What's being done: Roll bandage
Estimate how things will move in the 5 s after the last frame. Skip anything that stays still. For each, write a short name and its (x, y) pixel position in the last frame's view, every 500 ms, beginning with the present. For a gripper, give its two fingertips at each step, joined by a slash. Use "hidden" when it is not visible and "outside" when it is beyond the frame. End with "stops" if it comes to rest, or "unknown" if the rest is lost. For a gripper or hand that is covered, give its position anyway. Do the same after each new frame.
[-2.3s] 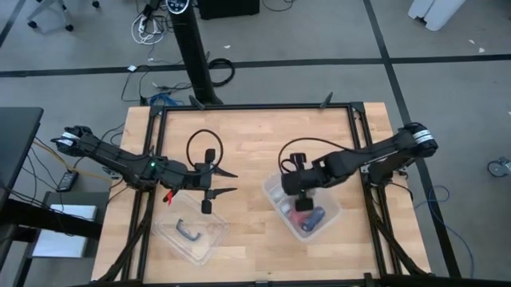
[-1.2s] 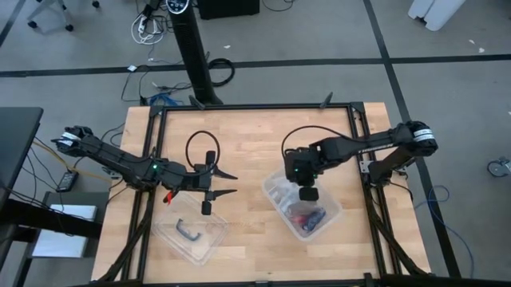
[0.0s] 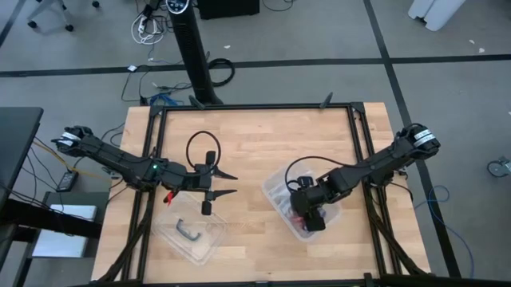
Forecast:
clear plastic box: (301, 203) (303, 220) (304, 225) (307, 227) (300, 215) (299, 214) (300, 212) (300, 212) (295, 227) (294, 231) (292, 220)
blue bandage roll: (313, 218) (316, 236) (318, 240) (322, 239) (316, 228) (315, 226) (316, 226) (316, 226) (314, 234) (314, 236) (311, 225)
robot's left gripper: (237, 179)/(237, 190) (237, 179)/(237, 190) (237, 180)/(236, 191) (237, 180)/(236, 191) (236, 176)/(236, 187) (235, 176)/(235, 187) (235, 178)/(235, 188) (231, 182)/(230, 193) (221, 205)/(218, 215) (215, 213)/(211, 223) (215, 213)/(211, 223)
robot's right gripper: (300, 215)/(298, 203) (301, 219)/(300, 218) (300, 225)/(298, 215) (292, 212)/(291, 207) (286, 201)/(286, 200) (293, 216)/(291, 210) (296, 206)/(295, 204) (308, 181)/(313, 173) (298, 170)/(298, 169) (291, 194)/(291, 193) (285, 202)/(285, 202)

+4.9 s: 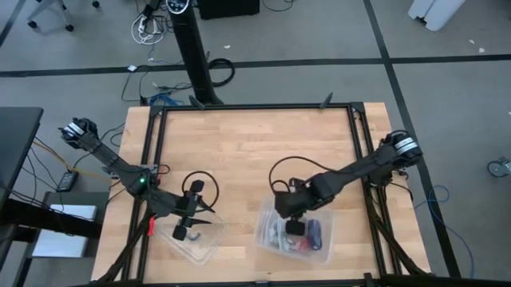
clear plastic box: (295, 229) (284, 194) (275, 168) (274, 178) (272, 185) (274, 185) (277, 186) (282, 187) stops
clear lid with black handle: (190, 229) (190, 229) (190, 229) (190, 229) (195, 218) (201, 205) (204, 201) (206, 202) (205, 199) (203, 191) (205, 173)
blue bandage roll: (315, 234) (303, 200) (293, 174) (293, 182) (291, 187) (291, 187) (295, 189) (301, 194) stops
robot's left gripper: (215, 213)/(211, 223) (215, 210)/(212, 220) (210, 209)/(208, 219) (195, 231)/(192, 240) (196, 228)/(193, 237) (213, 202)/(212, 211) (211, 201)/(211, 209) (202, 226)/(199, 234) (201, 218)/(198, 226) (199, 213)/(199, 213) (203, 199)/(203, 199)
robot's right gripper: (287, 213)/(287, 212) (272, 173)/(272, 173) (260, 158)/(260, 157) (270, 198)/(270, 189) (274, 197)/(273, 185) (265, 184)/(265, 174) (249, 179)/(249, 178) (259, 179)/(259, 172) (264, 188)/(264, 179) (265, 190)/(265, 181) (270, 190)/(270, 180)

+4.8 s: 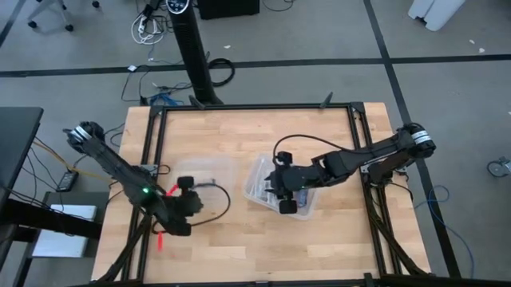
clear lid with black handle: (203, 181) (208, 160) (216, 158) (222, 156) (224, 158) (227, 159) (246, 150) (265, 141) (274, 146) (277, 162) (280, 177)
robot's left gripper: (202, 207)/(202, 207) (208, 191)/(208, 191) (216, 191)/(216, 191) (219, 192)/(219, 192) (222, 194)/(222, 194) (222, 193)/(222, 196) (221, 184)/(222, 197) (217, 171)/(222, 187) (218, 168)/(222, 183) (218, 173)/(222, 187) (219, 176)/(223, 190)
robot's right gripper: (266, 191)/(266, 181) (274, 188)/(275, 178) (248, 180)/(250, 170) (232, 171)/(236, 155) (229, 166)/(230, 159) (231, 166)/(231, 164) (236, 161)/(236, 159) (272, 144)/(273, 143) (287, 159)/(288, 158) (286, 177)/(287, 175) (284, 178)/(284, 177)

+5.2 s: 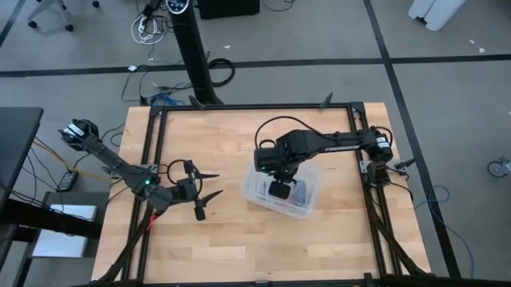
clear plastic box: (281, 187) (275, 187) (271, 187) (270, 187) (269, 187) (271, 184) (272, 182) (271, 182) (270, 179) (269, 166) (269, 146)
clear lid with black handle: (281, 183) (275, 184) (271, 184) (270, 185) (269, 185) (271, 182) (272, 180) (271, 181) (270, 178) (269, 164) (269, 143)
blue bandage roll: (300, 193) (294, 193) (290, 193) (289, 194) (288, 194) (290, 190) (291, 186) (291, 186) (290, 183) (289, 167) (288, 149)
robot's left gripper: (219, 176)/(223, 190) (219, 176)/(223, 191) (236, 180)/(237, 189) (242, 182)/(242, 186) (239, 184)/(240, 187) (240, 182)/(240, 185) (239, 173)/(240, 176) (242, 157)/(242, 158) (238, 181)/(238, 181) (231, 208)/(231, 208) (229, 200)/(229, 200)
robot's right gripper: (283, 177)/(284, 176) (272, 186)/(275, 174) (284, 178)/(284, 177) (285, 201)/(285, 201) (280, 201)/(280, 201) (294, 179)/(294, 179) (297, 164)/(297, 164) (294, 165)/(294, 165) (284, 194)/(284, 194) (268, 208)/(268, 208) (260, 166)/(260, 166)

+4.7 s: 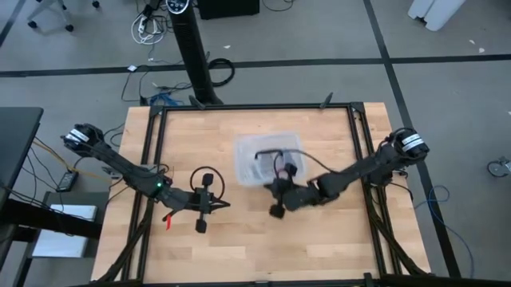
clear plastic box: (269, 160) (269, 137) (267, 136) (266, 137) (265, 138) (265, 140) (264, 140) (264, 136) (263, 120) stops
clear lid with black handle: (269, 158) (269, 133) (267, 133) (266, 134) (265, 135) (265, 137) (264, 137) (264, 133) (262, 116) stops
blue bandage roll: (288, 161) (287, 140) (285, 140) (284, 140) (283, 141) (283, 143) (283, 143) (282, 139) (280, 122) stops
robot's left gripper: (230, 206)/(230, 206) (230, 200)/(230, 200) (230, 200)/(230, 200) (230, 199)/(230, 199) (230, 198)/(230, 198) (230, 196)/(230, 196) (231, 194)/(231, 194) (233, 189)/(233, 189) (224, 185)/(224, 185) (219, 179)/(219, 179) (206, 179)/(206, 179)
robot's right gripper: (266, 189)/(266, 189) (261, 146)/(261, 146) (271, 129)/(271, 129) (267, 139)/(267, 139) (264, 146)/(264, 146) (266, 142)/(266, 142) (261, 150)/(261, 150) (267, 157)/(267, 157) (271, 151)/(271, 151) (292, 173)/(292, 173) (312, 172)/(312, 172)

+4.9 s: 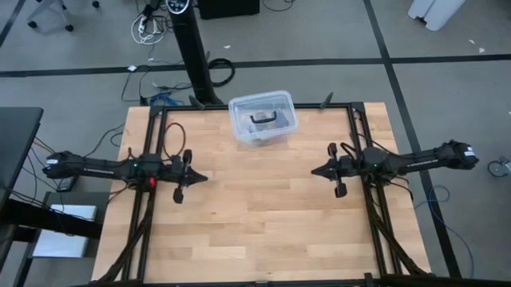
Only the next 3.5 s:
robot's left gripper: (208, 181)/(208, 181) (201, 171)/(201, 171) (201, 167)/(201, 167) stops
robot's right gripper: (310, 172)/(310, 172) (316, 167)/(316, 167) (316, 160)/(316, 159) stops

